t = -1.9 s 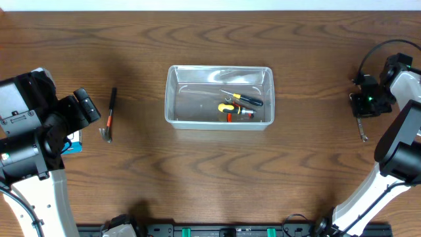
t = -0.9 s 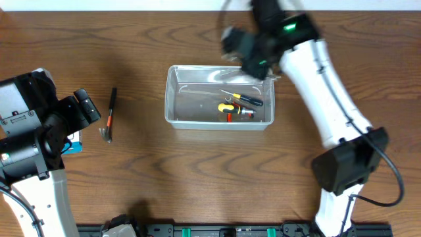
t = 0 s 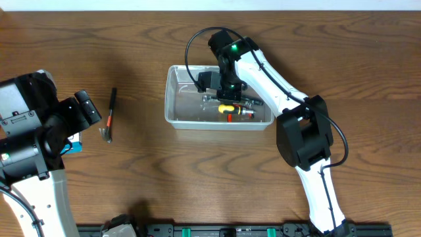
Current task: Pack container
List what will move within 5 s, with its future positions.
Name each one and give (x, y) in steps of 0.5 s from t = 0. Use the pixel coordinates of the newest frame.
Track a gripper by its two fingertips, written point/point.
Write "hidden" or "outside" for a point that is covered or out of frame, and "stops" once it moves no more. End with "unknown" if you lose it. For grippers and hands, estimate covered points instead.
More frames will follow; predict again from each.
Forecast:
slim black and yellow screwdriver: (242, 98) (241, 89) stops
robot's left gripper: (47, 117)/(86, 101) (47, 117)/(86, 101) (56, 110)/(98, 101) (88, 100)/(123, 107) (84, 109)/(116, 116) (91, 109)/(120, 116) (97, 112)/(124, 118) (101, 120)/(127, 126) (101, 122)/(127, 127) (107, 125)/(121, 127) (110, 126)/(116, 127)
robot's right gripper: (224, 103)/(225, 95) (223, 101)/(224, 87) (309, 35)/(347, 12) (347, 36)/(391, 24) (345, 40)/(387, 28) stops

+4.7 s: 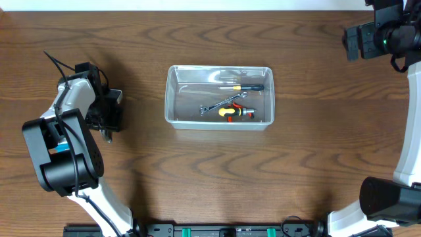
small black-handled hammer: (108, 115) (107, 115) (107, 115) (110, 108) (112, 101) (125, 94) (184, 92) (230, 95) (237, 104) stops
robot's left gripper: (109, 125)/(118, 127) (110, 126)/(116, 127) (112, 126)/(114, 126) (112, 126)/(114, 127) (112, 125)/(113, 126) (134, 93)/(135, 93) (204, 84)/(204, 86) (216, 100)/(216, 102) (213, 101)/(216, 113) (178, 63)/(193, 87) (9, 92)/(54, 89)

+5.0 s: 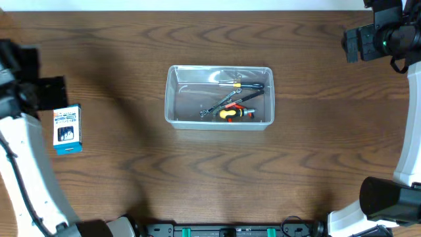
blue and white box: (68, 129) (68, 129) (68, 129) (70, 128) (71, 128) (71, 127) (72, 126) (72, 126) (72, 126) (70, 123) (60, 109)
robot's left gripper: (9, 92)/(54, 89) (37, 116)/(71, 111) (57, 129)/(86, 124) (58, 127)/(88, 123) (60, 127)/(89, 124) (64, 127)/(86, 124) (66, 126)/(85, 124) (66, 126)/(84, 124) (66, 126)/(84, 124) (66, 126)/(84, 124) (50, 113)/(70, 110)

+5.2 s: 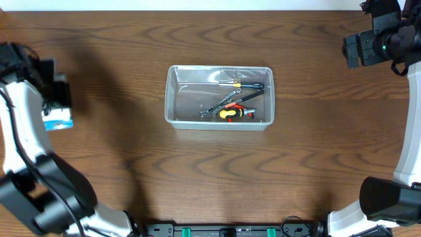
blue and white box: (57, 104) hidden hidden hidden (208, 93) stops
robot's left gripper: (45, 97)/(67, 96) (159, 46)/(175, 63) (210, 78)/(213, 96) (209, 82)/(212, 100) (208, 81)/(212, 104) (182, 56)/(197, 85) (74, 39)/(114, 49) (74, 91)/(120, 97) (109, 133)/(146, 141) stops
robot's right gripper: (344, 50)/(385, 38) (343, 51)/(384, 39) (343, 54)/(384, 43) (343, 54)/(383, 43) (343, 55)/(383, 43) (334, 41)/(373, 30) (305, 24)/(345, 12) (330, 54)/(376, 51) (320, 135)/(360, 138) (318, 147)/(356, 151) (319, 152)/(358, 156)

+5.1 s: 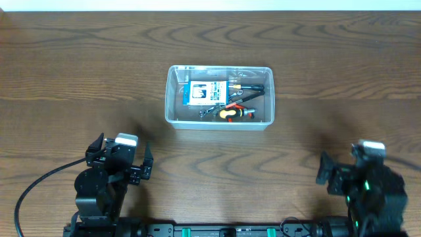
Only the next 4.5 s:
robot's left gripper: (109, 133)/(147, 141) (109, 133)/(147, 141) (109, 133)/(147, 141) (109, 133)/(147, 141) (109, 133)/(147, 142) (122, 131)/(159, 140) (124, 131)/(159, 136) stops
robot's right gripper: (323, 152)/(363, 157) (318, 130)/(357, 132) (303, 133)/(340, 130) stops

